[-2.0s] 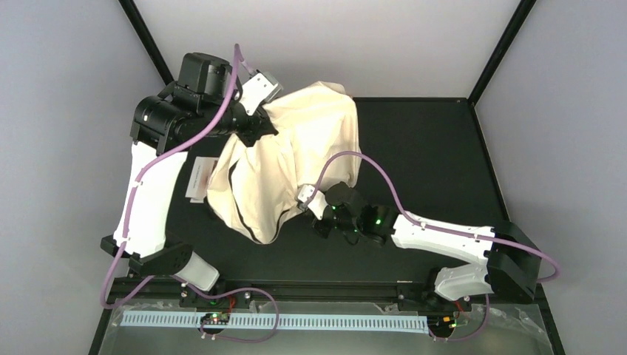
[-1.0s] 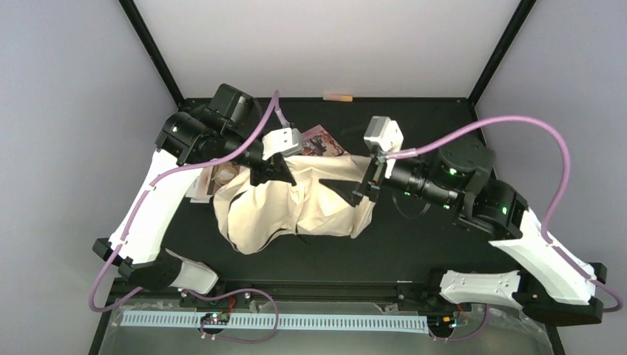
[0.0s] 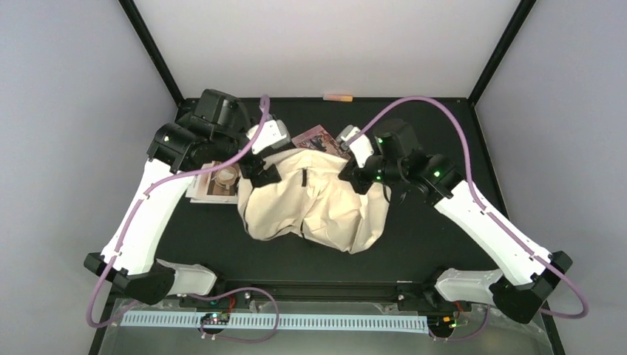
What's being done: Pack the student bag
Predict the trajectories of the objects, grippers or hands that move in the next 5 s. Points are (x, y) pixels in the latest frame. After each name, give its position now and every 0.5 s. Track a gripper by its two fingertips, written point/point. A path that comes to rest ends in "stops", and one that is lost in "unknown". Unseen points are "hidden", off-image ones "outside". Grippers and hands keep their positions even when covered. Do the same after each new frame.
cream backpack: (313, 200) (331, 191) (327, 212) (327, 215) (331, 209) (335, 202) (336, 201) stops
left gripper: (281, 179)/(278, 182) (267, 181)/(264, 185) (293, 183)/(289, 187) (324, 181)/(319, 186) (341, 183)/(336, 187) (341, 169)/(336, 173) (342, 159)/(338, 164) (340, 163)/(336, 168) (342, 167)/(338, 172) (334, 161)/(331, 165) (322, 149)/(318, 153)
right gripper: (338, 176)/(341, 178) (363, 173)/(365, 177) (364, 195)/(367, 199) (359, 195)/(361, 199) (354, 187)/(356, 190) (353, 183)/(355, 186) (353, 184)/(355, 187) (354, 185)/(356, 188) (354, 185)/(356, 187) (357, 185)/(359, 188) (360, 185)/(362, 188)

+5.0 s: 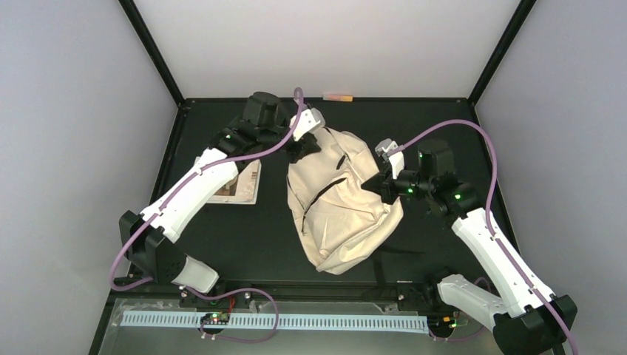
cream backpack: (341, 201) (341, 202) (341, 202) (341, 202) (343, 203) (333, 208) (321, 213) stops
left gripper: (321, 148)/(317, 152) (340, 166)/(334, 159) (343, 163)/(339, 160) (332, 152)/(329, 153) (317, 146)/(315, 149) (315, 150)/(312, 153) stops
right gripper: (361, 185)/(362, 188) (359, 184)/(361, 187) (359, 184)/(361, 187) (360, 185)/(362, 188) (359, 190)/(362, 193) (345, 177)/(350, 180) (328, 162)/(334, 165) (321, 168)/(326, 171) (322, 158)/(328, 166) (325, 150)/(331, 159) (326, 149)/(330, 155)

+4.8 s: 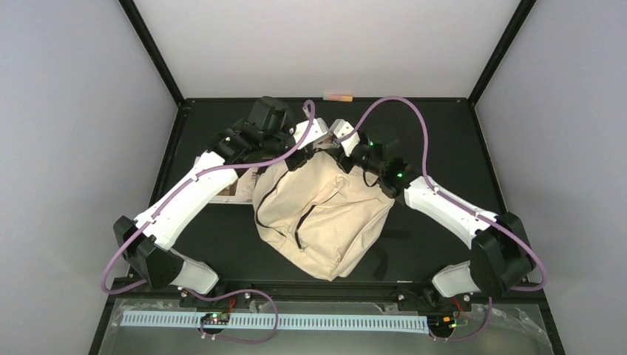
cream backpack: (322, 213) (323, 213) (323, 213) (323, 213) (328, 210) (336, 206) (336, 211) (332, 211) stops
left gripper: (316, 152)/(313, 155) (316, 153)/(313, 156) (316, 155)/(313, 157) (316, 155)/(313, 158) (302, 160)/(299, 163) (264, 177)/(261, 180) (268, 192)/(265, 195) (268, 169)/(265, 172) (269, 168)/(266, 171) (270, 166)/(267, 169) (270, 164)/(267, 166)
right gripper: (325, 149)/(330, 156) (327, 149)/(330, 153) (328, 150)/(331, 154) (327, 151)/(330, 155) (337, 148)/(340, 152) (359, 154)/(361, 158) (358, 161)/(360, 165) (335, 145)/(341, 153) (313, 143)/(319, 150) (305, 150)/(312, 157) (300, 150)/(305, 155)

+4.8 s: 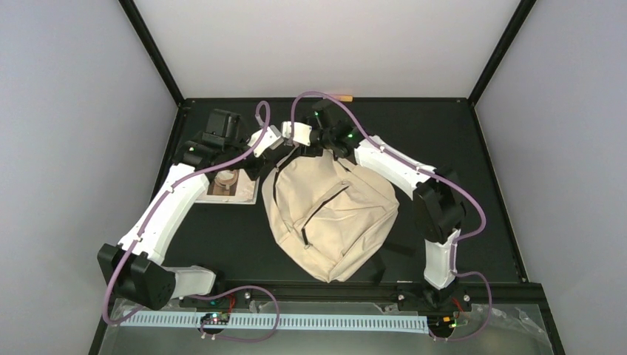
cream backpack: (329, 211) (330, 209) (338, 201) (355, 196) (354, 196) stops
left gripper: (270, 164)/(267, 167) (269, 163)/(266, 166) (267, 167)/(265, 170) (270, 185)/(266, 191) (290, 161)/(284, 164) (297, 156)/(292, 161) (302, 154)/(298, 159) (302, 156)/(299, 160) (302, 158)/(299, 162) (303, 164)/(300, 168) (302, 172)/(299, 175)
right gripper: (297, 150)/(303, 155) (307, 150)/(311, 154) (340, 144)/(343, 148) (368, 137)/(370, 141) (363, 137)/(365, 141) (358, 138)/(360, 142) (355, 138)/(357, 142) (359, 139)/(361, 143) (364, 140)/(366, 144) (370, 143)/(372, 146) (370, 145)/(373, 150)

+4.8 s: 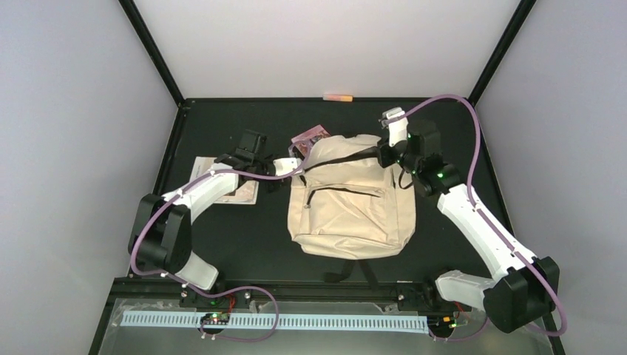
cream backpack: (352, 199) (347, 199) (342, 199) (340, 199) (340, 199) (340, 196) (351, 189) (362, 185) (354, 183) (354, 183) (321, 181)
left gripper: (303, 175)/(300, 177) (300, 166)/(297, 169) (298, 157)/(295, 160) (297, 153)/(294, 156) (297, 153)/(294, 156) (299, 154)/(296, 157) (298, 163)/(294, 168) (301, 174)/(292, 190) (325, 162)/(309, 199) (331, 160)/(312, 195) (314, 151)/(303, 166)
right gripper: (377, 147)/(379, 151) (357, 142)/(360, 147) (337, 137)/(341, 143) (328, 145)/(334, 152) (328, 157)/(335, 165) (335, 145)/(341, 152) (363, 131)/(365, 136) (380, 127)/(381, 132) (362, 127)/(364, 132) (359, 130)/(361, 135) (349, 147)/(351, 151)

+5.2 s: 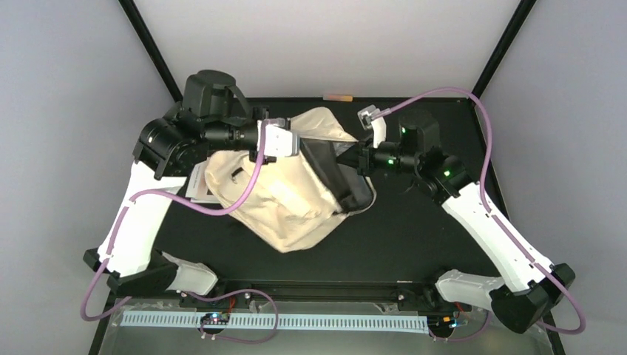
cream backpack: (291, 179) (300, 205) (301, 208) stops
left gripper: (302, 141)/(300, 148) (322, 167)/(313, 207) (305, 157)/(300, 176) (297, 150)/(291, 173) (292, 163)/(295, 177) (291, 171)/(293, 180) (294, 174)/(294, 179) (294, 174)/(294, 179) (294, 174)/(293, 179) (293, 173)/(292, 177) (290, 170)/(289, 174)
right gripper: (336, 158)/(338, 162) (338, 172)/(340, 176) stops

